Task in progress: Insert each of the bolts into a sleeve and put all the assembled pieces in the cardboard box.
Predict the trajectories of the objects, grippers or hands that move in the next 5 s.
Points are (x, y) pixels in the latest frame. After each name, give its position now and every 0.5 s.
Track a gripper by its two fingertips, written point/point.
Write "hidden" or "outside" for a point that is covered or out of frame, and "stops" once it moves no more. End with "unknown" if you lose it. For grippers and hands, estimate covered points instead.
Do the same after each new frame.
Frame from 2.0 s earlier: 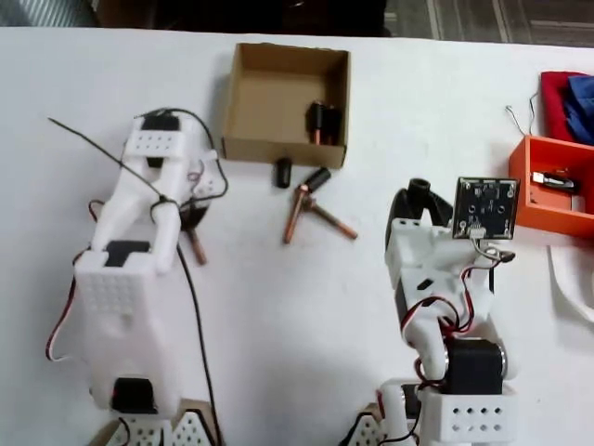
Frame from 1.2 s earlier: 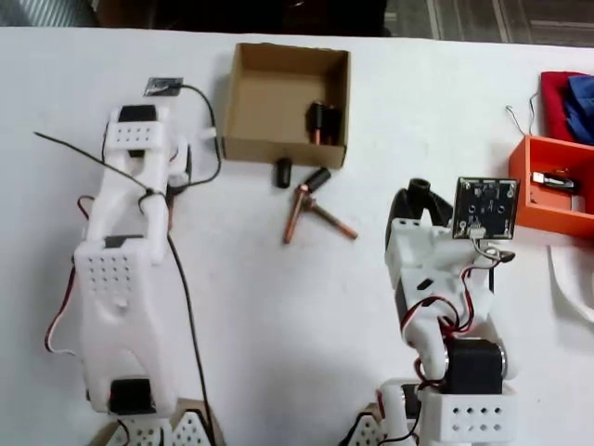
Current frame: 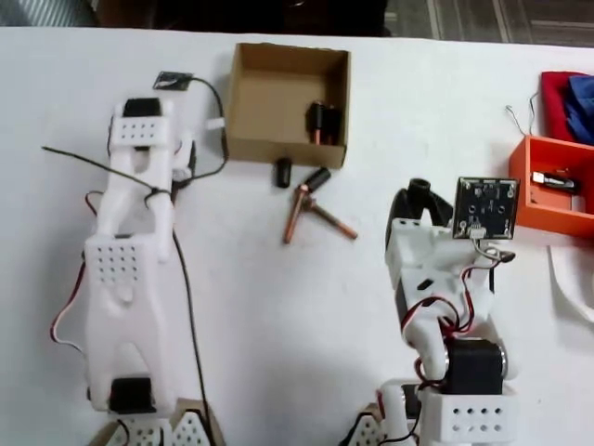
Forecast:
copper bolt: (175, 191) hidden hidden (136, 140) (170, 141) (241, 144) (307, 152) (310, 146) (316, 141) (327, 142) (329, 143)
black sleeve: (419, 192) (419, 192) (382, 180) (353, 173) (345, 181) (338, 191) (333, 197) stops
left gripper: (169, 186)/(180, 187) (141, 146)/(154, 147) (131, 135)/(149, 135) (123, 140)/(145, 141) (151, 132)/(172, 135) (220, 126)/(240, 132) (292, 131)/(312, 140) (293, 125)/(314, 134) (298, 122)/(320, 130) (313, 125)/(334, 133) (315, 125)/(337, 134)
right gripper: (407, 192)/(430, 194) (407, 192)/(430, 194) (371, 181)/(393, 179) (342, 173)/(364, 169) (334, 180)/(356, 175) (327, 189)/(349, 184) (322, 196)/(344, 190) stops

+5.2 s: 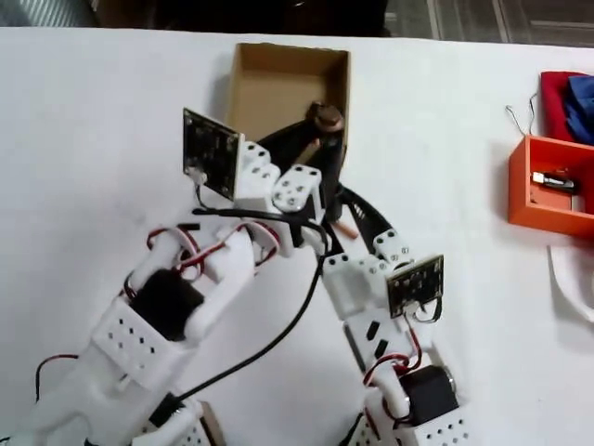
copper bolt: (329, 143) (332, 160) (331, 175) (331, 188) (333, 185) (337, 156) (339, 114) (309, 75) (302, 95) (301, 105) (300, 112)
black sleeve: (332, 201) (332, 202) (332, 202) (331, 202) (332, 196) (336, 164) (338, 118) hidden hidden hidden hidden
left gripper: (316, 125)/(338, 135) (322, 150)/(341, 159) (321, 168)/(338, 179) (312, 172)/(336, 187) (247, 134)/(300, 153) (90, 146)/(138, 144) (51, 167)/(96, 164) (74, 204)/(115, 198) (78, 216)/(117, 210) stops
right gripper: (321, 200)/(343, 193) (321, 201)/(343, 194) (321, 201)/(343, 194) (321, 201)/(343, 194) (322, 195)/(345, 188) (325, 162)/(349, 156) (328, 119)/(350, 116) (302, 80)/(319, 76) (294, 96)/(311, 92) (293, 104)/(309, 100) (292, 110)/(309, 106)

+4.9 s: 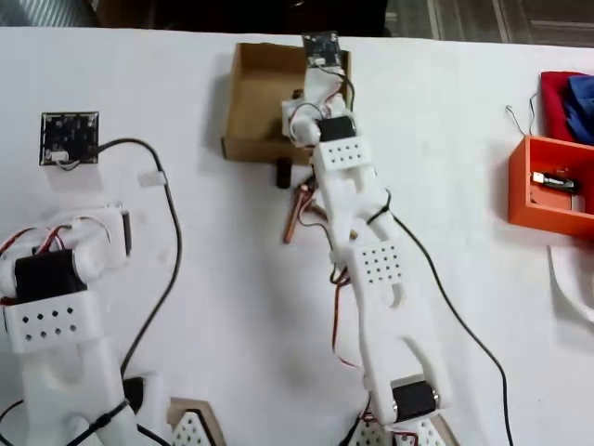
right gripper: (291, 111)/(308, 107) (292, 107)/(313, 102) (292, 103)/(317, 98) (287, 122)/(313, 115) (280, 146)/(306, 138) (273, 170)/(299, 162) (274, 173)/(296, 166) (275, 176)/(293, 170) (275, 171)/(292, 165) (288, 207)/(305, 200) (297, 241)/(315, 233)

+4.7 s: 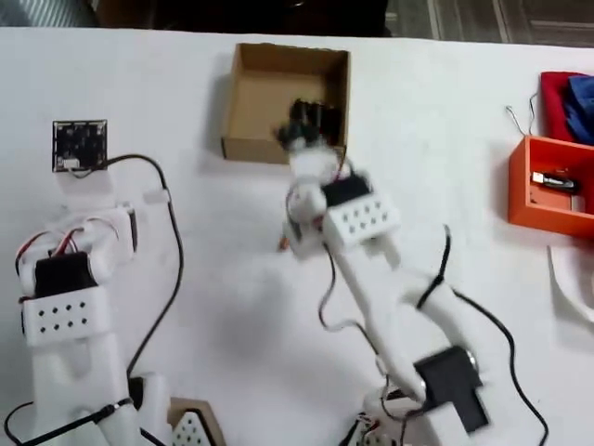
black sleeve: hidden hidden hidden hidden hidden hidden (437, 186) (479, 182) (483, 189) stops
copper bolt: (294, 221) (294, 221) (294, 221) (294, 221) (294, 221) (294, 221) (294, 221) (294, 221) (294, 221) (293, 220) (279, 223)
left gripper: (88, 218)/(126, 211) (88, 218)/(126, 211) (88, 218)/(126, 211) (88, 218)/(126, 211) (88, 218)/(126, 211) (107, 216)/(144, 213) (174, 200)/(207, 206) (252, 193)/(279, 204) (281, 206)/(303, 217) (287, 216)/(302, 225) (275, 217)/(286, 224)
right gripper: (297, 232)/(315, 225) (298, 247)/(315, 239) (298, 262)/(315, 253) (299, 271)/(315, 262) (300, 270)/(315, 260) (350, 231)/(370, 224) (425, 189)/(448, 188) (465, 182)/(491, 185) (469, 189)/(495, 192) stops

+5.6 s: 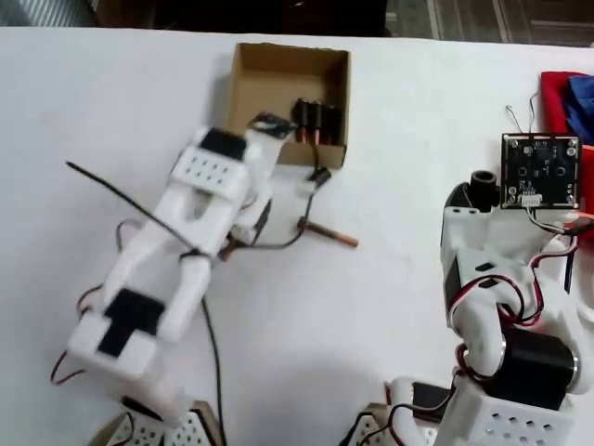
black sleeve: (484, 188) (484, 188) (480, 187) (465, 183) (465, 183) (466, 183) (443, 185) (391, 185) (354, 176) (316, 166) (308, 164)
copper bolt: (240, 234) (221, 255) (220, 258) (220, 258) (220, 258) (213, 232) (197, 175) (203, 143) (238, 132) (274, 120) (289, 125)
left gripper: (238, 228)/(249, 235) (216, 249)/(230, 255) (210, 247)/(232, 257) (211, 243)/(236, 253) (219, 238)/(238, 247) (214, 212)/(227, 217) (191, 165)/(208, 169) (190, 144)/(211, 147) (221, 124)/(243, 128) (252, 105)/(274, 109) (269, 114)/(291, 119)
right gripper: (470, 188)/(496, 190) (470, 188)/(496, 190) (466, 187)/(492, 190) (451, 184)/(478, 186) (451, 184)/(478, 186) (452, 183)/(479, 185) (430, 186)/(455, 187) (379, 188)/(403, 185) (342, 177)/(365, 171) (304, 167)/(327, 157) (298, 165)/(320, 155)

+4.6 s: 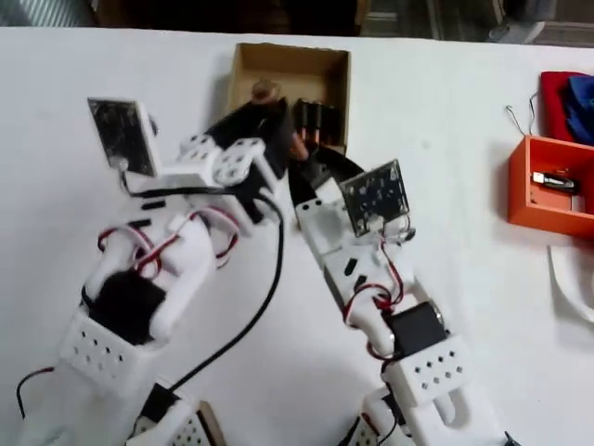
black sleeve: (308, 164) (308, 164) (309, 164) (309, 164) (309, 164) (325, 120) (338, 85) hidden hidden hidden hidden
copper bolt: (281, 118) (291, 127) (301, 137) (311, 146) (309, 156) (325, 115) (338, 82) hidden hidden hidden (283, 111)
left gripper: (258, 101)/(280, 105) (271, 117)/(293, 122) (285, 132)/(306, 140) (298, 148)/(319, 157) (287, 147)/(334, 177) (175, 153)/(221, 162) (88, 168)/(131, 161) (100, 217)/(137, 212) (111, 267)/(142, 263) stops
right gripper: (297, 164)/(319, 154) (298, 165)/(320, 155) (299, 166)/(321, 155) (300, 166)/(322, 156) (300, 166)/(322, 156) (315, 122)/(336, 115) (323, 88)/(343, 84) (302, 94)/(321, 89) (281, 99)/(298, 95) (278, 105)/(295, 101) (275, 111)/(291, 107)

